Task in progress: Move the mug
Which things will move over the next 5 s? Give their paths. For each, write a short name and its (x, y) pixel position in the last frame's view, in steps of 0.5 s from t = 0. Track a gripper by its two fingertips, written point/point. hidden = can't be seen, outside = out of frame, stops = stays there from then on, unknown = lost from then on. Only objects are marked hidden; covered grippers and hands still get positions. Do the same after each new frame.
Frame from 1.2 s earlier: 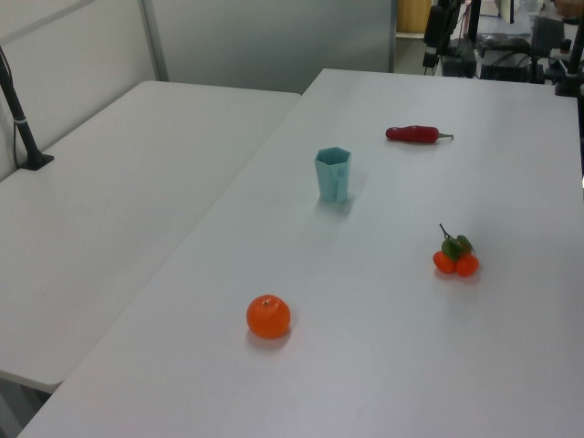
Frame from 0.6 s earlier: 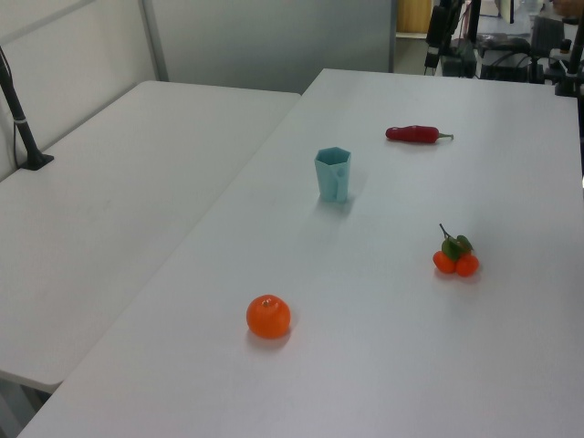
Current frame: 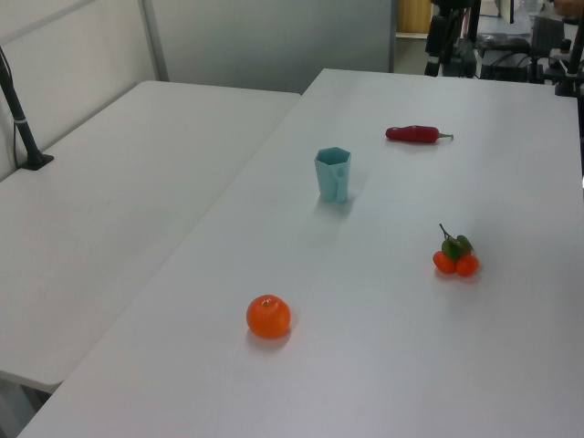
light blue hexagonal mug: (333, 174) (333, 174) (333, 174) (333, 174) (333, 174) (334, 174) (336, 172) (337, 169) (336, 167) (335, 156) (346, 134)
gripper: (444, 65)/(432, 77) (420, 87)/(387, 91) (386, 126)/(348, 126) (372, 164)/(337, 165) (368, 184)/(334, 188) (357, 195)/(336, 197) (354, 194)/(339, 196) (350, 194)/(341, 195) (350, 194)/(341, 195) (346, 182)/(338, 183) (364, 158)/(356, 160)

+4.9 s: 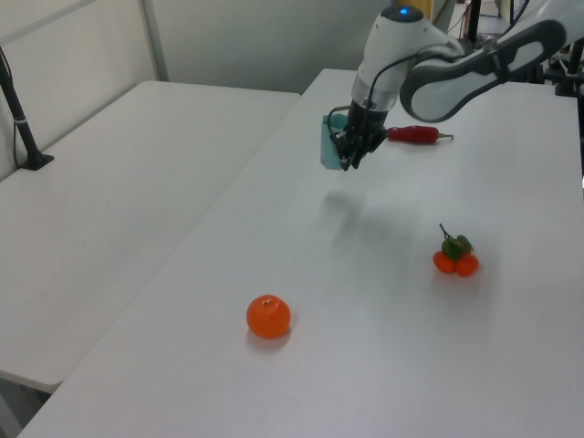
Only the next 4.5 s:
light blue hexagonal mug: (337, 141) (369, 116) (405, 126) (437, 146) (451, 169) (453, 173) stops
gripper: (354, 166)/(346, 168) (394, 138)/(388, 141) (438, 137)/(436, 142) (470, 154)/(469, 159) (484, 179)/(484, 184) (484, 181)/(484, 186) (492, 193)/(492, 202) (497, 184)/(497, 202) (491, 120)/(490, 137) (475, 51)/(461, 65)

